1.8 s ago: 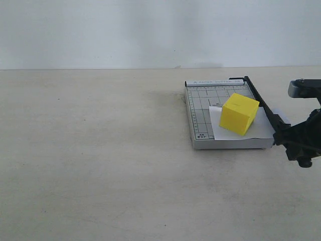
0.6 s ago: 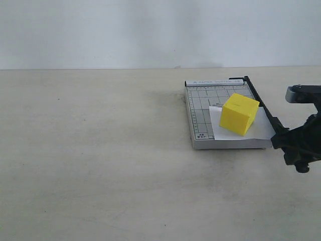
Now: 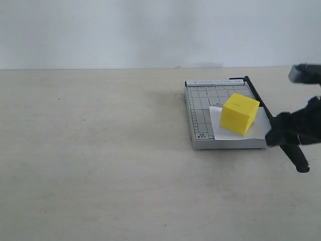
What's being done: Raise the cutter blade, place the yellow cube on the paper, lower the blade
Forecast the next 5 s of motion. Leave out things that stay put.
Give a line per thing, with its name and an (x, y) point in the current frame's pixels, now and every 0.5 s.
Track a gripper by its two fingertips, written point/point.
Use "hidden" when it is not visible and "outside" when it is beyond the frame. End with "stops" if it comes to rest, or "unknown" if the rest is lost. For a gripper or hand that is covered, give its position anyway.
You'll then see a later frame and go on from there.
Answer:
right gripper: (267, 140)/(274, 122) outside outside outside outside outside outside (314, 119)/(318, 99) (302, 134)/(299, 117) (290, 154)/(278, 138) (291, 162)/(275, 143)

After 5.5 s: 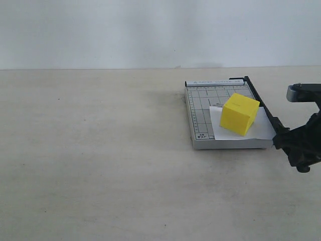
right gripper: (291, 162)/(275, 143) (288, 130)/(280, 117) outside outside outside outside (310, 129)/(309, 121) (303, 139)/(301, 131) outside outside outside

